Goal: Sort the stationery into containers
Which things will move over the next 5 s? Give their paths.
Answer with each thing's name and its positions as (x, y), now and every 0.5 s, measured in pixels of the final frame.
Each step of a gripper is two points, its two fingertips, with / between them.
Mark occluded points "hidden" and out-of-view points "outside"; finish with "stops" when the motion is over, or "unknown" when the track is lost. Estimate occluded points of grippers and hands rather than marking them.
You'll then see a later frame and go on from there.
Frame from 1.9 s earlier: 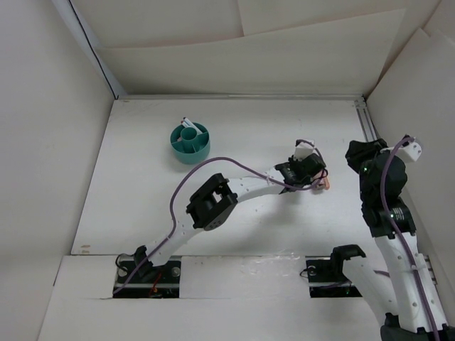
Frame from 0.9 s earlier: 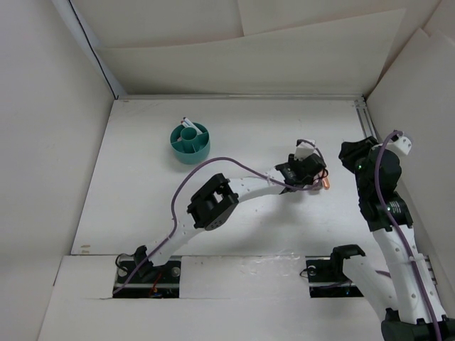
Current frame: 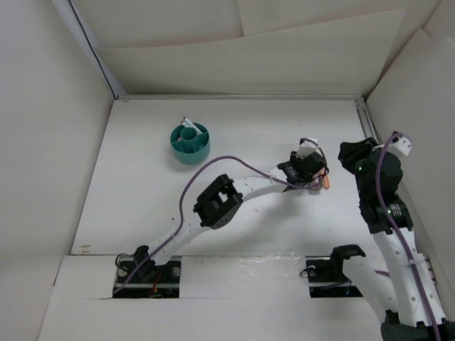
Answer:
blue highlighter: hidden hidden hidden hidden hidden hidden (171, 125) (173, 126) hidden (178, 132) (179, 133)
robot's left gripper: (295, 170)/(304, 172) (297, 169)/(302, 170) (242, 127)/(248, 126) (166, 119)/(169, 115) (162, 121)/(166, 118) (168, 122)/(172, 120) (167, 126)/(171, 123) (168, 125)/(171, 123) (169, 126)/(174, 124) (169, 126)/(174, 123) (200, 110)/(202, 108)
robot's right gripper: (344, 143)/(347, 146) (343, 142)/(347, 145) (339, 138)/(343, 141) (315, 146)/(320, 148) (313, 145)/(317, 147) (313, 145)/(317, 147) (313, 144)/(317, 146) (313, 144)/(317, 146) (313, 144)/(317, 146) (313, 144)/(317, 146) (323, 144)/(323, 144)

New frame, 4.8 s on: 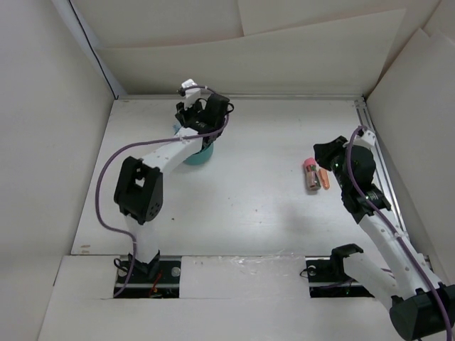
clear tube with pink cap: (311, 175) (311, 175) (311, 175) (311, 175) (311, 175) (306, 174) (300, 174) (283, 175) hidden (173, 93) hidden
robot's left gripper: (177, 116)/(181, 113) (284, 154)/(287, 154) (304, 168)/(310, 169) (308, 154)/(322, 155) (301, 163)/(315, 164) (302, 162)/(313, 163) (293, 163)/(303, 165) (283, 163)/(293, 166) (219, 100)/(221, 99) (202, 97)/(204, 96) (145, 97)/(148, 94)
robot's right gripper: (316, 145)/(317, 145) (343, 147)/(343, 147) (359, 136)/(359, 136) (349, 141)/(358, 149) (349, 136)/(362, 146) (346, 135)/(358, 145) (343, 136)/(356, 145) (339, 138)/(352, 147) (329, 139)/(341, 146) (320, 137)/(331, 143) (316, 143)/(319, 144)

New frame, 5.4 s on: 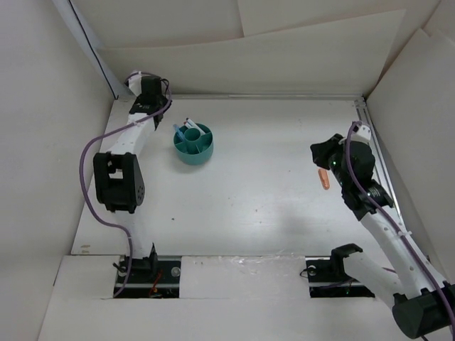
orange highlighter: (324, 178) (324, 178) (324, 178) (324, 178) (324, 178) (323, 177) (314, 176) (271, 182) (240, 180) hidden hidden
robot's left gripper: (162, 105)/(165, 102) (264, 122)/(269, 121) (304, 163)/(318, 166) (301, 173)/(307, 174) (285, 140)/(291, 140) (268, 151)/(273, 151) (266, 153)/(272, 153) (245, 169)/(252, 169) (226, 186)/(235, 185) (238, 176)/(249, 175) (233, 172)/(241, 172)
robot's right gripper: (312, 145)/(312, 145) (335, 153)/(338, 156) (365, 128)/(378, 141) (353, 140)/(353, 140) (325, 166)/(338, 177) (323, 175)/(334, 184) (320, 173)/(324, 176) (271, 179)/(275, 180) (243, 176)/(256, 178) (265, 169)/(276, 172) (277, 167)/(289, 171)

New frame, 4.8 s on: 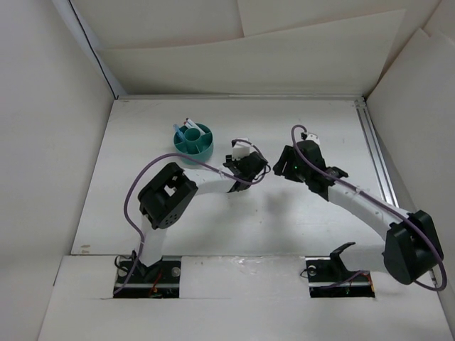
orange highlighter: hidden hidden hidden hidden hidden hidden (178, 123) (178, 123) (179, 136) hidden hidden
robot's left gripper: (234, 173)/(243, 172) (233, 172)/(238, 171) (232, 154)/(238, 153) (158, 111)/(162, 107) (165, 115)/(170, 112) (173, 120)/(177, 117) (174, 122)/(178, 120) (173, 122)/(178, 120) (172, 124)/(178, 120) (160, 112)/(183, 98) (162, 124)/(187, 108)
robot's right gripper: (274, 168)/(286, 171) (277, 168)/(289, 172) (278, 168)/(289, 171) (275, 165)/(286, 168) (272, 165)/(283, 168) (271, 165)/(282, 168) (272, 167)/(283, 170) (277, 166)/(288, 169) (282, 164)/(292, 167) (282, 163)/(293, 167) (291, 156)/(310, 161)

